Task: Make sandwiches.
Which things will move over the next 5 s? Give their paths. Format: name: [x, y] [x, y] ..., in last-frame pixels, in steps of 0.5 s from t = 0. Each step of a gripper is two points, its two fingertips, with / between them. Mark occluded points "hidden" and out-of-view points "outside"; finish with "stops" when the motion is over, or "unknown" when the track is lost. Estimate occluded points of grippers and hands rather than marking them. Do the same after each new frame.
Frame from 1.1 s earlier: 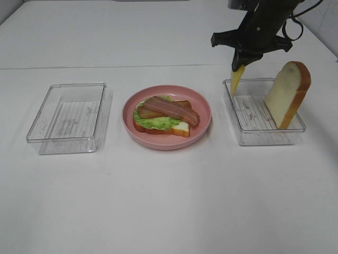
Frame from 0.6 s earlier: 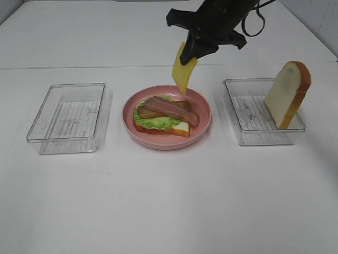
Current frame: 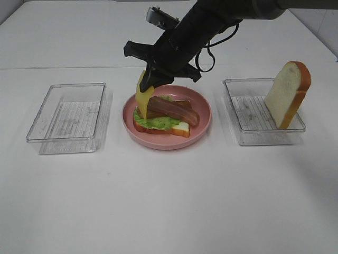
yellow cheese slice: [144, 95] [159, 109] [164, 112] stops
white bread slice: [288, 95] [288, 95] [288, 95] [288, 95] [288, 95] [288, 95] [288, 93] [278, 83] [223, 63] [171, 72] [169, 85]
black robot gripper: [142, 92]/[149, 88] [159, 99]/[176, 97] [180, 75]/[217, 75] [233, 43]/[274, 44] [280, 51]/[324, 54] [284, 64]/[321, 67] [283, 82]/[307, 80] [279, 72]/[294, 68] [228, 52]/[242, 51] [178, 61]/[192, 64] [181, 70]/[203, 76]

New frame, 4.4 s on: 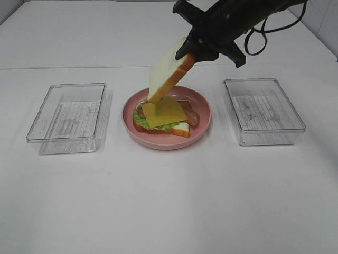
white bread slice: [171, 69] [169, 82] [167, 95] [166, 105] stops
black robot gripper: [177, 59]/[190, 61] [180, 69]/[200, 74] [183, 78]/[211, 86] [196, 82]/[230, 91] [248, 72]/[291, 68] [291, 70]/[337, 65] outside outside outside outside outside

